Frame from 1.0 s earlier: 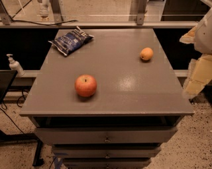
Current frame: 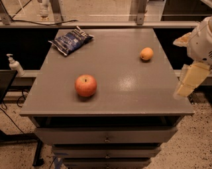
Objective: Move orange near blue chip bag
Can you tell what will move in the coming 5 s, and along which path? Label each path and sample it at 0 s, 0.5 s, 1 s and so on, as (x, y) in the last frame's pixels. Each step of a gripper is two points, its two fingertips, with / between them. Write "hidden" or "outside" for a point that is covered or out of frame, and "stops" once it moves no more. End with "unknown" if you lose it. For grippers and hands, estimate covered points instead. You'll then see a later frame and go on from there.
orange: (146, 54) (146, 54) (146, 54) (146, 54) (146, 54) (148, 52) (146, 50) (146, 49) (145, 46) (127, 38) (109, 30)
robot gripper: (177, 97)/(174, 43) (160, 87)/(162, 41) (150, 77)/(157, 40) (143, 70)/(154, 41) (139, 65)/(150, 44) (141, 58)/(146, 48) (139, 54)/(142, 47) (139, 53)/(142, 46) (138, 50)/(141, 44) (120, 41)/(123, 35) (103, 33)/(105, 27)

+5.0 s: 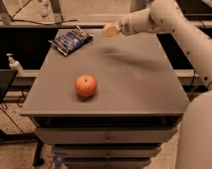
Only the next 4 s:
orange: (109, 30) (96, 33) (84, 39) (81, 43) (79, 46) stops
robot gripper: (103, 33)/(105, 27) (89, 36)/(92, 30) (76, 42)/(79, 36) (74, 46)/(78, 39) (73, 49)/(76, 43) (71, 52)/(77, 39) (70, 54)/(79, 36) (73, 54)/(84, 33) (83, 50)/(94, 31)

